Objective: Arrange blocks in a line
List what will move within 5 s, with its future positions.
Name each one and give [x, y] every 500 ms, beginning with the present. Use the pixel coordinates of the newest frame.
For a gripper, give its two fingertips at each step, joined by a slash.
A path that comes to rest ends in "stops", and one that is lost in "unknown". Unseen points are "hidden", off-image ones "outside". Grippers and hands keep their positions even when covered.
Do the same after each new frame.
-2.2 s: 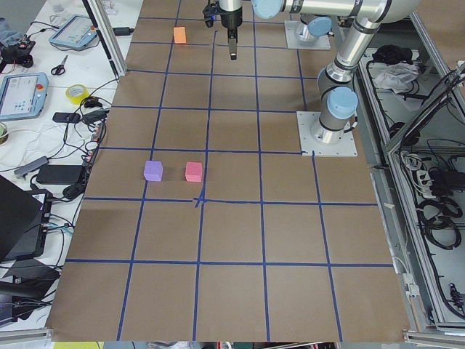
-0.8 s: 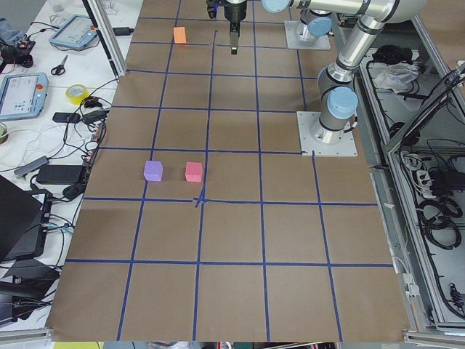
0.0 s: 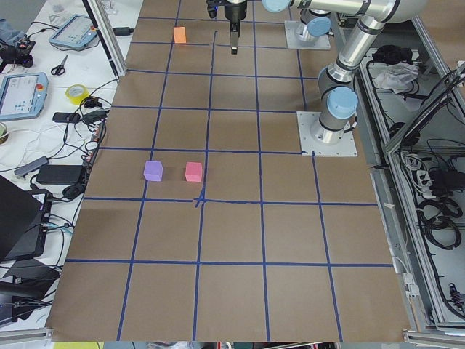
orange block: [179, 35] [179, 35] [179, 35] [179, 35] [179, 35] [179, 35] [179, 35] [179, 37] [178, 39] [177, 52] [176, 64]
robot's right gripper: outside outside [203, 5]/outside [185, 22]/[184, 12] [179, 32]/[178, 23] [178, 37]/[176, 27] [175, 38]/[174, 29] [173, 36]/[172, 30] [172, 41]/[172, 35] [173, 55]/[174, 50] [171, 67]/[171, 60]

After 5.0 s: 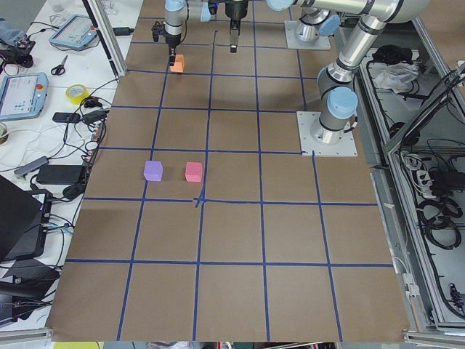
orange block: [177, 63] [176, 69] [176, 72] stops
robot's left gripper: [233, 53]/[234, 39] [234, 54]/[235, 39] [234, 54]/[235, 40] [232, 54]/[236, 41] [233, 55]/[235, 41] [234, 55]/[235, 41] [235, 58]/[236, 44] [232, 58]/[233, 44] [227, 61]/[229, 47] [217, 68]/[220, 54] [200, 75]/[202, 60]
robot's right gripper: [171, 66]/[171, 60] [170, 71]/[170, 64] [169, 74]/[170, 68] [169, 75]/[170, 69] [169, 75]/[169, 69] [169, 75]/[169, 69] [167, 75]/[167, 64] [170, 51]/[171, 41] [177, 9]/outside outside outside

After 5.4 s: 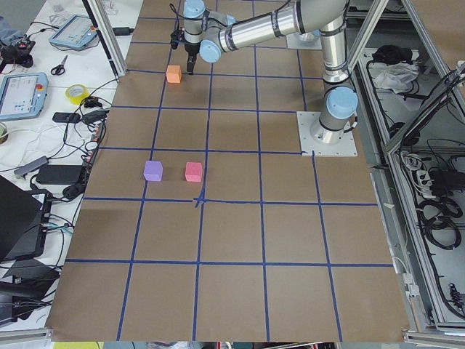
orange block: [174, 74] [174, 74] [174, 74] [174, 74] [174, 74] [168, 75] [162, 76] [158, 97] [156, 122] [157, 151] [163, 160]
robot's left gripper: [191, 75]/[194, 61] [187, 80]/[190, 68] [185, 81]/[188, 69] [182, 81]/[185, 69] [178, 79]/[180, 66] [175, 75]/[177, 67] [167, 80]/[168, 72] [163, 97]/[164, 89] [162, 127]/[164, 118] [162, 158]/[166, 149] [168, 169]/[172, 160]

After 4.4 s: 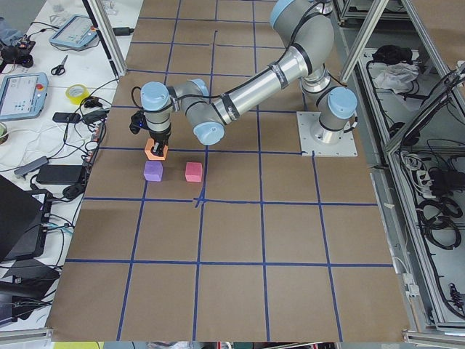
orange block: [156, 149] [161, 158] [165, 165] [166, 167] [169, 169] [171, 170] [173, 171] stops
robot's left gripper: [161, 154]/[165, 145] [167, 168]/[171, 159] [172, 170]/[175, 161] [172, 173]/[176, 163] [175, 175]/[178, 165] [178, 176]/[181, 166] [181, 176]/[184, 167] [182, 177]/[184, 168] [175, 179]/[181, 160] [178, 155]/[185, 136] [194, 109]/[200, 91]

